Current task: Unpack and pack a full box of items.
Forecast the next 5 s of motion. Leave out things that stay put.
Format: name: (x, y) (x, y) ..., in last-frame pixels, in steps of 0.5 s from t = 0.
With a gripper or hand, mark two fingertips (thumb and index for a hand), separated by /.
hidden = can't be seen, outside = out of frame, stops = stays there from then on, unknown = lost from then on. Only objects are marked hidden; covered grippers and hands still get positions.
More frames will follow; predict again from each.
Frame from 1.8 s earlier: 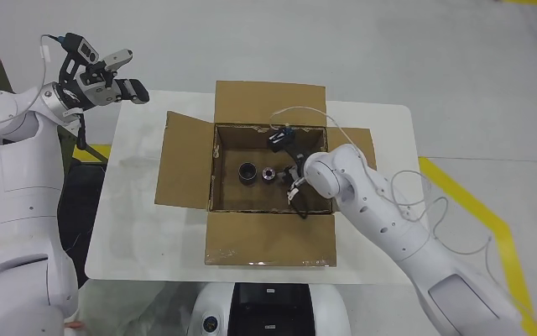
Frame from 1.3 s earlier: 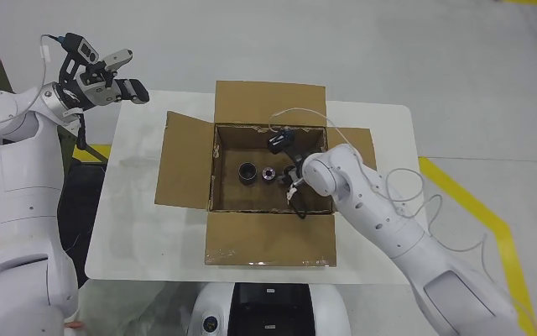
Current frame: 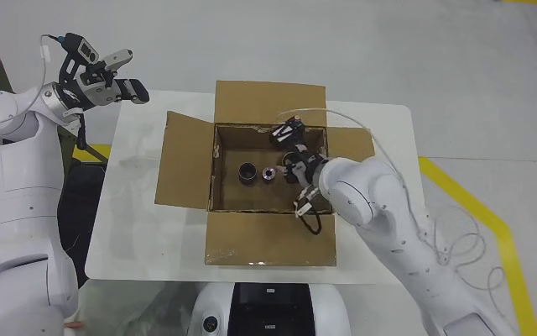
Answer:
tall metal sleeve: (290, 161) (311, 151) (336, 145) (368, 143) (398, 150) (404, 160) (402, 165) (401, 169) (400, 174) (398, 178) (398, 180)
robot's right gripper: (278, 167)/(295, 155) (294, 155)/(313, 143) (327, 146)/(350, 137) (360, 141)/(382, 137) (390, 146)/(412, 147) (396, 155)/(416, 158) (396, 156)/(416, 160) (393, 162)/(412, 167) (391, 167)/(408, 173) (391, 169)/(409, 176) (390, 170)/(410, 177)

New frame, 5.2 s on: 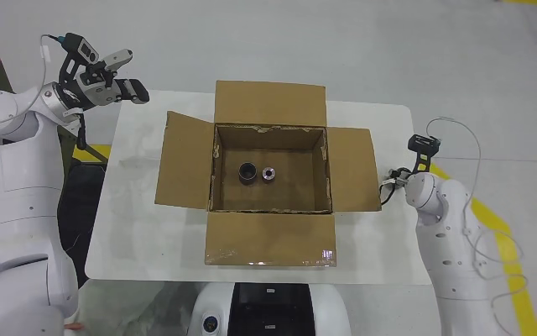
robot's right gripper: (390, 170)/(412, 178) (390, 164)/(420, 176) (398, 143)/(432, 156) (366, 136)/(408, 141) (300, 160)/(342, 146) (271, 186)/(307, 160) (258, 193)/(285, 162) (255, 188)/(280, 160) (257, 186)/(280, 161) (259, 184)/(280, 163) (265, 175)/(271, 169)

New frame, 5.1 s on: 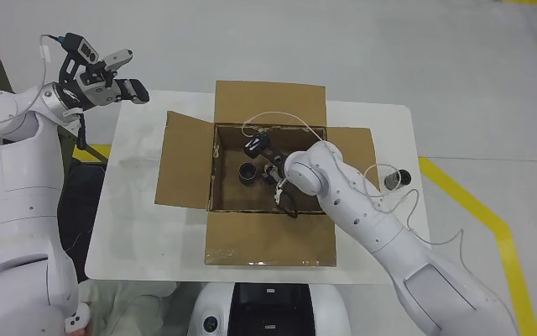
small silver cylinder: (270, 173) (277, 164) (289, 156) (321, 158) (355, 164) (376, 171) (387, 177) (399, 184) (403, 198) (397, 202) (397, 201)
human hand: (85, 331)/(69, 334) (87, 332)/(68, 334) (89, 332)/(68, 332) (94, 331)/(68, 329) (97, 331)/(69, 328) stops
robot's right gripper: (265, 174)/(271, 168) (265, 167)/(273, 161) (279, 157)/(287, 151) (313, 156)/(323, 152) (348, 164)/(359, 162) (372, 168)/(383, 168) (372, 168)/(383, 168) (395, 181)/(406, 182) (400, 197)/(410, 199) (392, 198)/(401, 200) (391, 197)/(400, 200)

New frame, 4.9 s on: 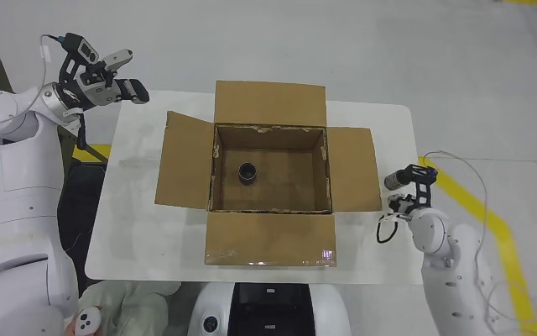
robot's right gripper: (392, 198)/(401, 200) (390, 197)/(399, 200) (384, 194)/(408, 201) (394, 182)/(428, 192) (380, 167)/(419, 173) (338, 166)/(380, 160) (298, 186)/(333, 170) (297, 185)/(329, 171) (299, 184)/(334, 170) (268, 183)/(302, 159) (242, 188)/(271, 159)

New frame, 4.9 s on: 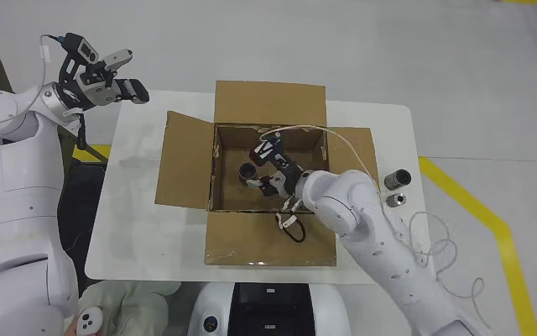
dark metal sleeve: (248, 173) (248, 173) (248, 173) (248, 173) (246, 171) (245, 169) (253, 166) (265, 165) (287, 165) (308, 167) (311, 167)
robot's right gripper: (246, 185)/(275, 158) (236, 189)/(263, 159) (236, 185)/(262, 156) (234, 186)/(259, 159) (237, 179)/(248, 166) (235, 176)/(248, 162) (242, 175)/(257, 159) (255, 172)/(272, 157) (278, 168)/(297, 155) (301, 170)/(322, 159) (301, 170)/(322, 159)

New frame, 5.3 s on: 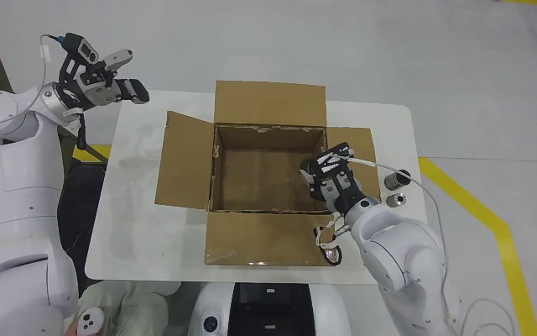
dark metal sleeve: (311, 167) (346, 176) (389, 184) (407, 206) (405, 218) (400, 225) (397, 220) stops
robot's right gripper: (301, 170)/(322, 159) (336, 178)/(357, 171) (379, 179)/(402, 177) (402, 201)/(424, 201) (398, 219)/(419, 221) (392, 219)/(411, 222) (385, 214)/(404, 217) (386, 210)/(404, 214) (377, 208)/(420, 217) (388, 212)/(439, 221) (382, 213)/(431, 222)

